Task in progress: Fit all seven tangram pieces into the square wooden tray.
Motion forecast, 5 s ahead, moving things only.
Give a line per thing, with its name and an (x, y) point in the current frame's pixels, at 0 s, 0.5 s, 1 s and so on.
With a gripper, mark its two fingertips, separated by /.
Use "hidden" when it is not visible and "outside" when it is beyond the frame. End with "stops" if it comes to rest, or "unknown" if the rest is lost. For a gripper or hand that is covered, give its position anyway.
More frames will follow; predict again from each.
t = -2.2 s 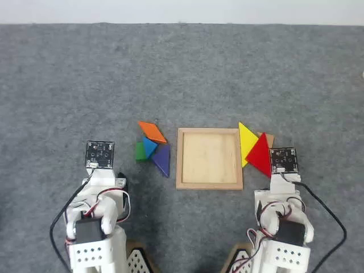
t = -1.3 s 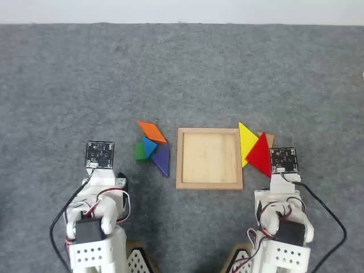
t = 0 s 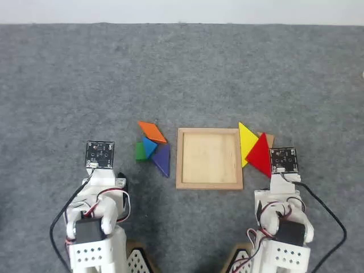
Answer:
large red triangle: (261, 156) (261, 156) (261, 156) (261, 156) (261, 156) (261, 156) (262, 155) (262, 155) (262, 158) (263, 164) (259, 184)
right gripper: (270, 189)/(275, 189) (270, 188)/(276, 188) (274, 185)/(279, 185) (273, 160)/(279, 159) (264, 146)/(272, 144) (256, 144)/(266, 143) (254, 140)/(268, 139) (251, 142)/(266, 140) (252, 145)/(267, 144) (258, 151)/(274, 152) (259, 152)/(274, 154)

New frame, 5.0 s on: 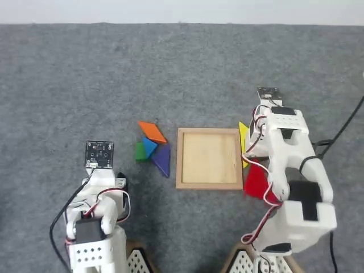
large red triangle: (259, 184) (261, 190) (262, 192) (273, 184) (284, 164) (284, 155) (278, 157) (274, 158) (274, 158) (274, 158) (277, 159)
right gripper: (259, 152)/(274, 154) (251, 172)/(265, 167) (250, 183)/(263, 176) (265, 176)/(279, 172) (284, 152)/(299, 151) (287, 143)/(302, 142) (281, 147)/(296, 146) (277, 148)/(292, 148) (269, 144)/(285, 146) (266, 149)/(283, 152) (269, 152)/(285, 155)

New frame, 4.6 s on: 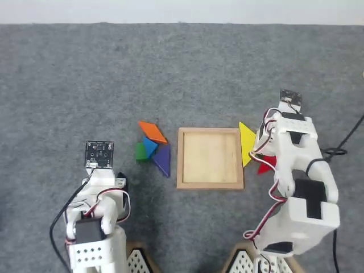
right gripper: (266, 151)/(283, 154) (270, 152)/(286, 156) (272, 152)/(287, 156) (272, 152)/(288, 156) (269, 141)/(286, 145) (266, 150)/(284, 151) (270, 148)/(288, 148) (272, 148)/(289, 147) (273, 149)/(290, 149) (273, 155)/(290, 156) (273, 157)/(290, 159)

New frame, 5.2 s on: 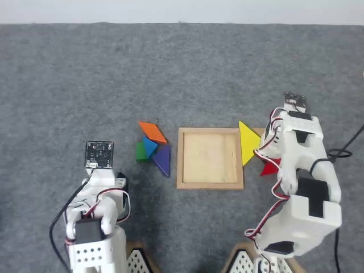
large red triangle: (279, 162) (280, 162) (280, 162) (283, 155) (281, 149) (280, 145) (279, 143) (283, 147) (287, 152) (296, 160) (298, 163)
right gripper: (273, 156)/(290, 158) (277, 155)/(292, 160) (278, 155)/(293, 160) (264, 135)/(282, 137) (267, 137)/(284, 134) (265, 140)/(283, 135) (264, 139)/(282, 134) (270, 143)/(287, 140) (278, 146)/(295, 147) (288, 154)/(305, 158) (292, 155)/(307, 161)

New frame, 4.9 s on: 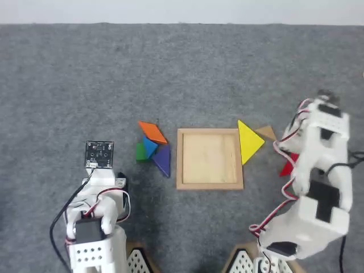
large red triangle: (299, 163) (298, 163) (297, 163) (294, 161) (286, 156) (286, 156) (286, 156) (285, 154) (269, 159) (263, 162) (263, 162)
right gripper: (292, 155)/(308, 160) (291, 156)/(307, 163) (290, 156)/(305, 164) (287, 153)/(303, 161) (280, 144)/(296, 150) (280, 145)/(296, 151) (279, 150)/(295, 155) (283, 148)/(299, 154) (267, 132)/(284, 135) (270, 135)/(287, 138) (267, 146)/(283, 149)

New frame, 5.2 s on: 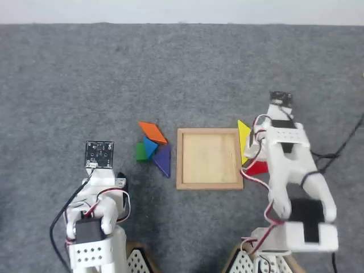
large red triangle: (263, 162) (267, 166) (269, 169) (270, 170) (270, 171) (271, 173) (271, 175) (270, 175) (280, 174) (283, 172) (283, 172)
right gripper: (260, 149)/(277, 152) (266, 150)/(283, 154) (282, 149)/(298, 154) (284, 152)/(300, 158) (280, 154)/(296, 159) (282, 151)/(298, 156) (283, 147)/(299, 152) (263, 162)/(280, 164) (279, 162)/(295, 166) (289, 149)/(304, 154) (276, 154)/(291, 160)

